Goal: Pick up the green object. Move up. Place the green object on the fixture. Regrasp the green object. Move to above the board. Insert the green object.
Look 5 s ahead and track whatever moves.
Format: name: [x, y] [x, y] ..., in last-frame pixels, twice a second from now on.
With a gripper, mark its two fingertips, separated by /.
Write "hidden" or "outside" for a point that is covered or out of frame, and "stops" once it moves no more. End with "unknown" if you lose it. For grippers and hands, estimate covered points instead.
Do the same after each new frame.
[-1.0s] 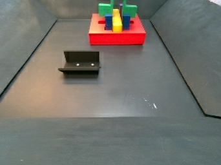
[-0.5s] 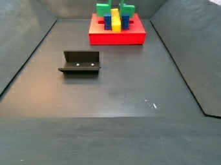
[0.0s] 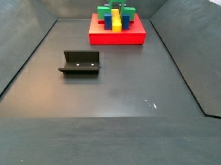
gripper: outside [112, 0]/[120, 1] [112, 1]/[121, 1] [112, 3]/[121, 3] stops

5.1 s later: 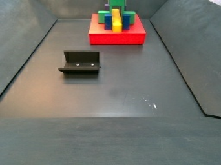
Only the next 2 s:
green arch-shaped block: [117, 12] [117, 12] [116, 13] [116, 13] [116, 17]
gripper: [112, 4]/[120, 4] [112, 4]/[120, 4] [112, 4]/[120, 4] [111, 5]/[119, 6] [110, 12]/[119, 12]

